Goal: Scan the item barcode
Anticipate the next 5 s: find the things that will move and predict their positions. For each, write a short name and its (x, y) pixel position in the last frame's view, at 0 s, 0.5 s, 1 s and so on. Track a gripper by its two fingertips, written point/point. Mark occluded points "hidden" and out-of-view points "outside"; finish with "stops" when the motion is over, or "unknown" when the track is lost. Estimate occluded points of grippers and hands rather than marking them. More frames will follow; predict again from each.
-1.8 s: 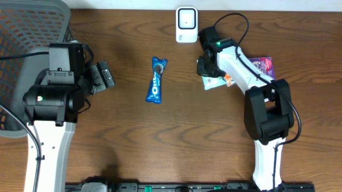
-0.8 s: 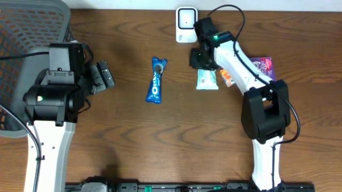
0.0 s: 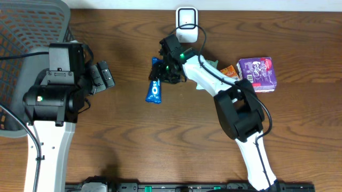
blue Oreo pack: (156, 80) (169, 80) (184, 74) (181, 79) (181, 79) (181, 79) (181, 79) (181, 78) stops
robot's right gripper: (150, 78)/(160, 80) (171, 80)/(171, 80) (187, 69)/(188, 69) (169, 78)/(177, 74) (170, 80)/(177, 75) (173, 83)/(181, 78) (177, 83)/(186, 77) (167, 80)/(175, 73) (173, 85)/(181, 79) (174, 84)/(181, 77) (170, 85)/(178, 79)

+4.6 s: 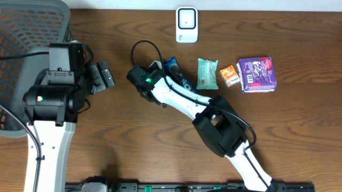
blue Oreo pack: (181, 77) (183, 76) (185, 76) (189, 74) (170, 77) (168, 82) (176, 87) (175, 86) (172, 81) (172, 79) (180, 75)
robot's right gripper: (173, 84)/(179, 78) (172, 83)/(180, 77) (175, 82)/(183, 76) (186, 77)/(186, 77) (163, 74)/(163, 74) (169, 81)/(169, 81) (176, 76)/(189, 77) (172, 92)/(187, 88) (171, 82)/(173, 82) (172, 81)/(172, 81) (181, 72)/(189, 76)

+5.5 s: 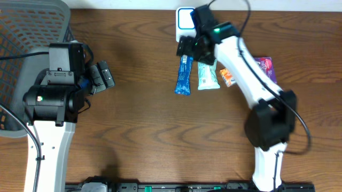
blue Oreo pack: (184, 73) (184, 73) (184, 73) (184, 73) (184, 73) (184, 73) (184, 73) (175, 72) (172, 72) stops
mint green wipes packet: (207, 74) (207, 74) (207, 74) (207, 74) (207, 74) (207, 74) (207, 74) (193, 73) (188, 73) stops
small orange tissue pack: (230, 76) (230, 76) (230, 76) (230, 76) (230, 76) (230, 76) (228, 75) (208, 76) (203, 77) stops
robot's right gripper: (178, 50)/(200, 57) (228, 46)/(256, 52) (252, 58)/(279, 65) (245, 60)/(271, 66) (223, 66)/(242, 67) (219, 71)/(236, 71) (217, 75)/(234, 75) (193, 73)/(209, 76) (192, 69)/(214, 72) (249, 58)/(274, 62) (265, 71)/(283, 77)

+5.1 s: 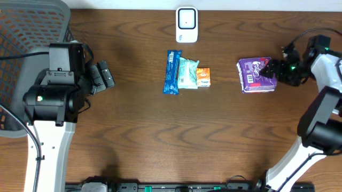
purple and red package: (257, 75) (257, 73) (282, 57) (262, 65) (244, 73) (244, 73) (240, 68) (233, 60) (224, 55) (209, 52) (195, 25)
robot's right gripper: (261, 73)/(278, 79) (266, 75)/(266, 75) (295, 57)/(295, 57) (251, 72)/(260, 70) (226, 50)/(252, 48) (255, 62)/(278, 68) (245, 74)/(255, 79) (237, 65)/(237, 65) (227, 62)/(227, 62) (215, 64)/(215, 65) (200, 23)/(200, 23)

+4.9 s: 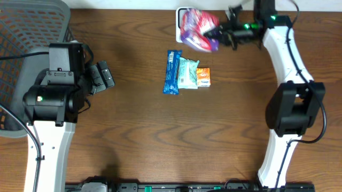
purple and red package: (199, 30) (181, 5) (186, 10) (219, 11) (280, 34) (341, 56) (336, 73) stops
robot's right gripper: (204, 33)/(204, 34) (187, 6)/(188, 6) (192, 13)/(192, 13) (227, 13)/(227, 13) (335, 56)/(335, 57) outside outside outside (257, 26)/(276, 38) (217, 39)/(241, 43) (205, 64)/(220, 66)

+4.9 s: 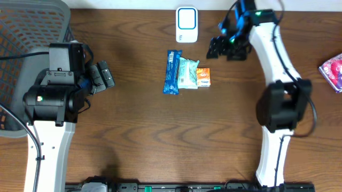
small orange tissue pack: (203, 77) (203, 77) (203, 78) (202, 79) (201, 81) (200, 83) hidden hidden hidden (296, 36) (313, 41)
robot's right gripper: (208, 57)/(226, 59) (202, 72)/(212, 74) (202, 76)/(210, 78) (206, 79)/(206, 79) (213, 78)/(213, 78) (202, 83)/(202, 83) (210, 41)/(210, 41) (195, 3)/(195, 3) (197, 8)/(197, 8) (267, 19)/(267, 19) (322, 38)/(323, 38)

